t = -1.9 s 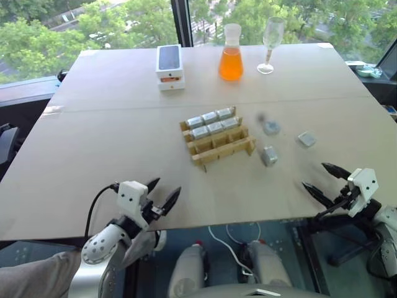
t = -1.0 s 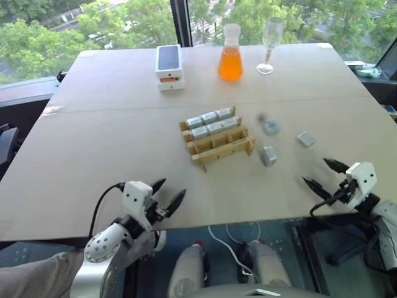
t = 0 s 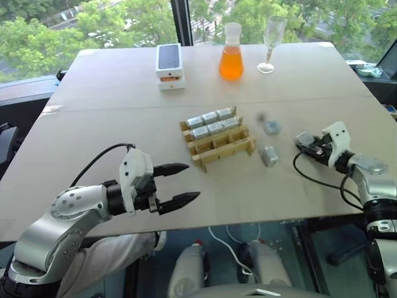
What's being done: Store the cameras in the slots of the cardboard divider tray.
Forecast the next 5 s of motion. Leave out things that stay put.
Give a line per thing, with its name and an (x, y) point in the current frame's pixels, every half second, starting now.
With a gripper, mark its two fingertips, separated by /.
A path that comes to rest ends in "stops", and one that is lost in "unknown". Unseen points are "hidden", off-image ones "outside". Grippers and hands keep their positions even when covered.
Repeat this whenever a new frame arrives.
small silver camera: (306, 140) (263, 134) (226, 139) (217, 141) (211, 139) (203, 136) (205, 141) (202, 143) (206, 146) stops
left gripper: (190, 166)/(201, 192) (195, 134)/(211, 153) (211, 132)/(222, 150) (213, 135)/(221, 147) (207, 134)/(213, 143) (200, 134)/(206, 142) (201, 138)/(207, 146) (199, 140)/(205, 148) (200, 139)/(208, 157) (196, 135)/(205, 159) (185, 138)/(193, 166)
right gripper: (297, 145)/(312, 136) (259, 144)/(264, 125) (228, 149)/(221, 129) (222, 151)/(212, 131) (232, 158)/(237, 126) (262, 177)/(276, 151) (276, 191)/(290, 164) (281, 191)/(296, 164) (282, 186)/(298, 160) (270, 169)/(291, 154) (261, 158)/(284, 149)

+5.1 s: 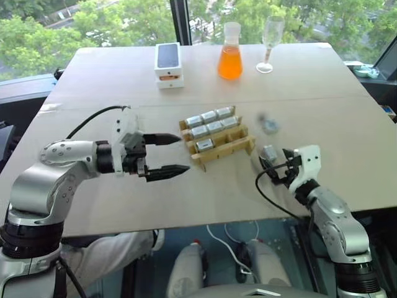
small silver camera: (269, 155) (268, 153) (229, 130) (216, 143) (216, 140) (216, 137) (217, 138) (219, 139) stops
left gripper: (182, 138)/(190, 168) (182, 147)/(189, 178) (172, 148)/(184, 175) (174, 161)/(192, 188) (172, 161)/(191, 187) (171, 161)/(191, 187) (172, 160)/(191, 186) (172, 160)/(192, 186) (175, 157)/(194, 183) (179, 155)/(198, 180) (182, 154)/(201, 178)
right gripper: (259, 156)/(282, 148) (262, 154)/(272, 149) (228, 135)/(230, 122) (218, 148)/(215, 137) (217, 145)/(213, 132) (216, 142)/(212, 130) (217, 143)/(214, 131) (219, 144)/(216, 131) (225, 141)/(226, 124) (236, 132)/(244, 110) (237, 132)/(250, 107)

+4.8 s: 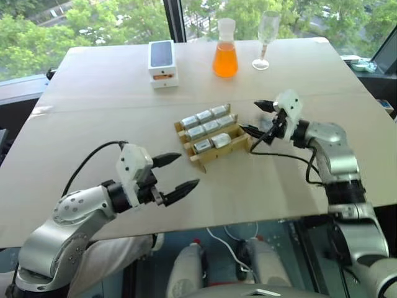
left gripper: (182, 155)/(200, 179) (183, 152)/(202, 176) (183, 151)/(203, 174) (183, 151)/(202, 174) (182, 151)/(201, 174) (181, 151)/(201, 175) (181, 151)/(200, 174) (180, 153)/(200, 174) (181, 150)/(201, 173) (184, 145)/(203, 169) (186, 140)/(204, 164)
right gripper: (239, 125)/(254, 102) (235, 143)/(244, 114) (227, 149)/(226, 118) (224, 148)/(219, 121) (224, 147)/(219, 122) (222, 145)/(218, 127) (224, 141)/(220, 129) (227, 140)/(222, 130) (237, 126)/(235, 106) (251, 125)/(259, 106) (258, 132)/(274, 123)

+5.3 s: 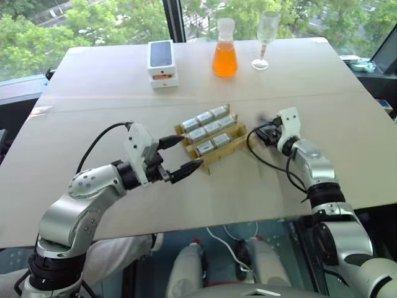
small silver camera: (267, 125) (268, 125) (253, 119) (230, 118) (229, 118) (239, 121) (241, 124) (239, 128) stops
left gripper: (185, 137)/(204, 160) (182, 127)/(198, 151) (195, 117)/(208, 137) (215, 114)/(226, 128) (225, 114)/(235, 125) (238, 117)/(246, 126) (240, 121)/(246, 129) (238, 126)/(244, 134) (238, 125)/(245, 132) (240, 124)/(247, 131) (241, 123)/(249, 133)
right gripper: (257, 131)/(272, 123) (262, 129)/(273, 122) (250, 127)/(252, 114) (231, 130)/(224, 110) (232, 135)/(227, 114) (260, 159)/(274, 143) (273, 174)/(292, 160) (278, 176)/(295, 161) (277, 176)/(295, 161) stops

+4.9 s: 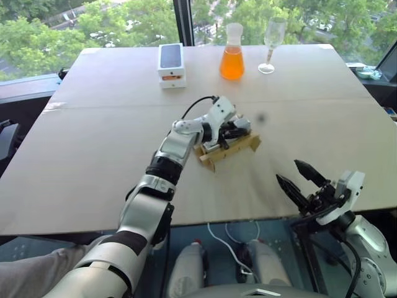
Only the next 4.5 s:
left gripper: (241, 124)/(247, 132) (240, 120)/(252, 136) (222, 109)/(234, 127) (186, 135)/(201, 154) (177, 151)/(194, 170) (175, 150)/(194, 168) (176, 151)/(194, 169) (179, 152)/(197, 170) (178, 152)/(197, 170) (176, 158)/(195, 175)
right gripper: (276, 174)/(294, 160) (274, 173)/(293, 159) (268, 163)/(287, 147) (252, 140)/(267, 116) (242, 138)/(249, 112) (241, 135)/(244, 118) (238, 129)/(239, 119) (242, 129)/(243, 120) (245, 131)/(241, 122) (256, 128)/(252, 107)

